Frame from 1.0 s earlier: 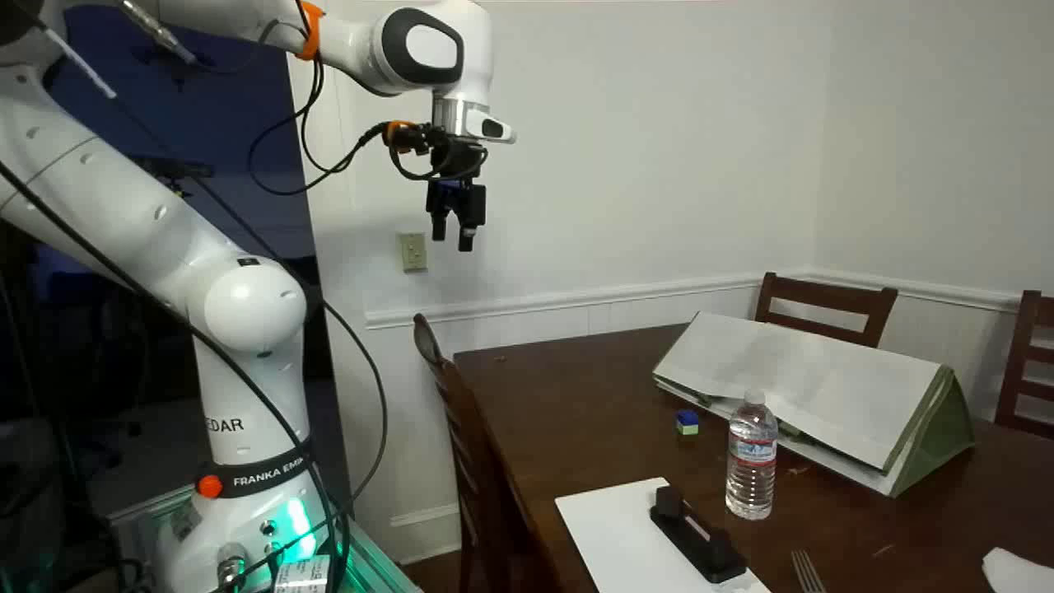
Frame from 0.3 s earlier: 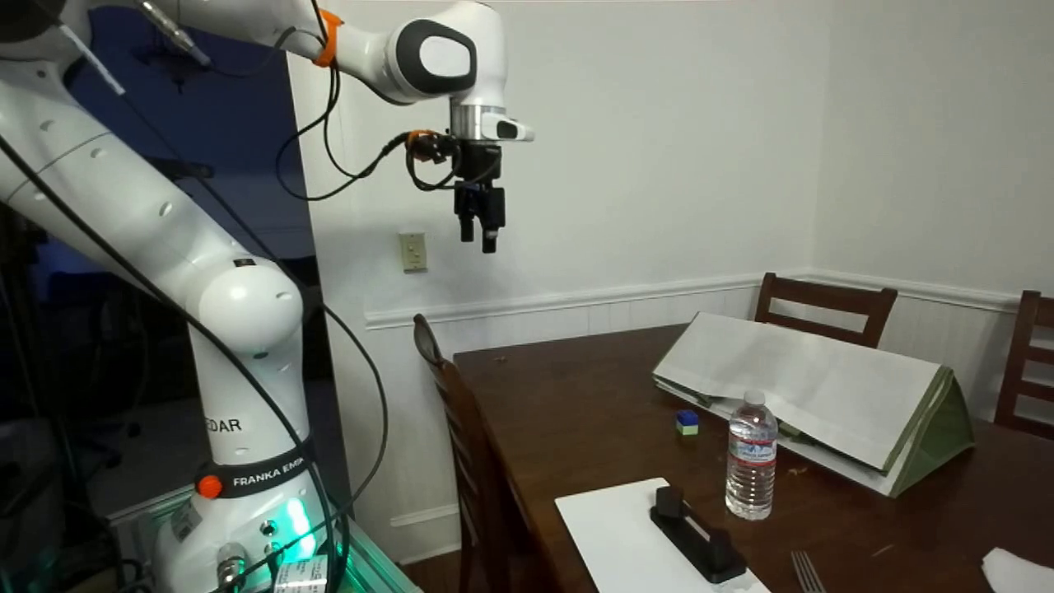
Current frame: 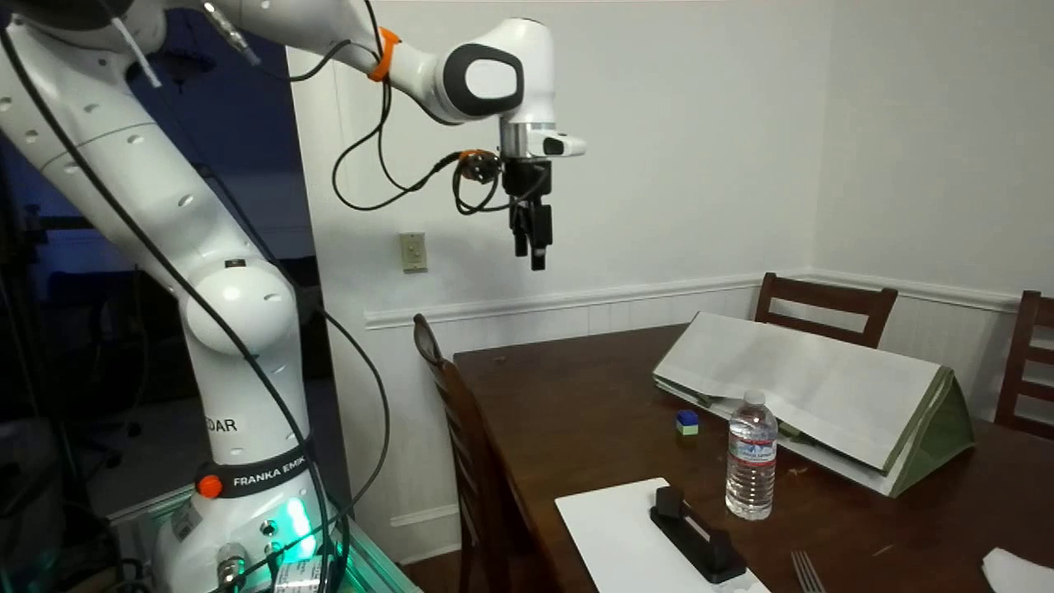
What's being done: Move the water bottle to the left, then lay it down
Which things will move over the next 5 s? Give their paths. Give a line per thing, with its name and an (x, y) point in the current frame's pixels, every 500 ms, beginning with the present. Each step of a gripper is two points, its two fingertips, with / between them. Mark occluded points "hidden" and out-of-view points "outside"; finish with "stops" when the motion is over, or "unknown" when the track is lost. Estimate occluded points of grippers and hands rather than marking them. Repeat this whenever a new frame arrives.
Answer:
clear plastic water bottle: (751, 460) (751, 460) (751, 460) (751, 460) (751, 460) (751, 460) (751, 456) (716, 406) (637, 338) (578, 320) (579, 337)
gripper: (538, 269)/(522, 257) (618, 329)/(612, 310) (686, 367)/(694, 343) (729, 385)/(741, 362) (747, 402)/(759, 382) (748, 407)/(760, 391) (752, 406)/(758, 398) (735, 357)/(739, 349) (627, 294)/(630, 286) (571, 295)/(575, 286) (569, 302)/(573, 294)

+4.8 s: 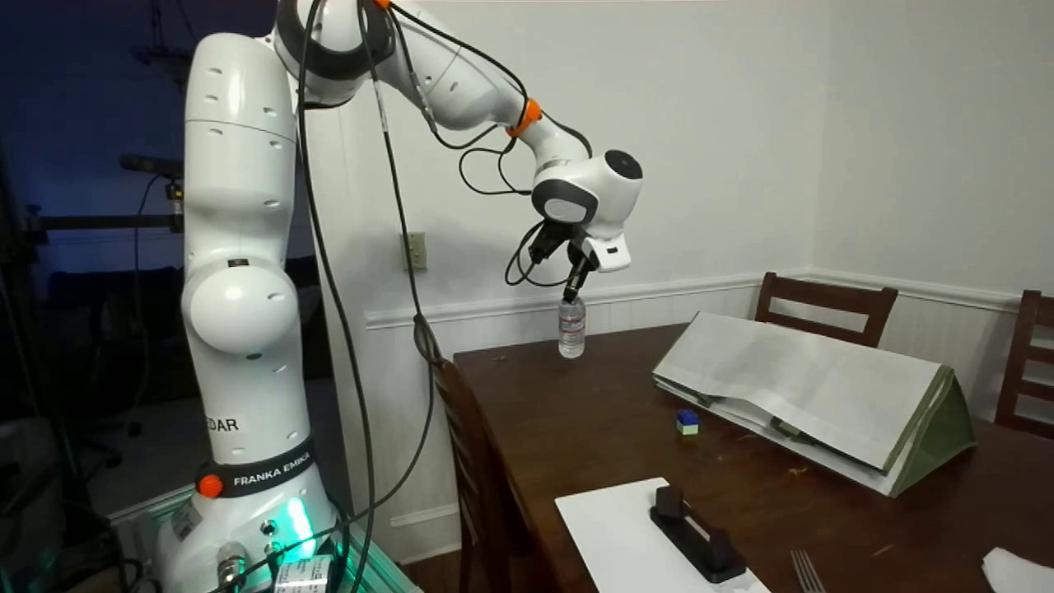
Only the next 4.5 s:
clear plastic water bottle: (571, 326) (590, 354) (574, 343) (557, 332) (565, 342) (571, 353) (572, 362) (576, 375) stops
gripper: (567, 302)/(571, 293) (582, 325)/(584, 316) (564, 334)/(566, 325) (553, 319)/(556, 310) (550, 327)/(554, 317) (560, 352)/(565, 342) (574, 364)/(578, 354) (581, 375)/(586, 360) (595, 384)/(602, 355) (601, 347)/(611, 323)

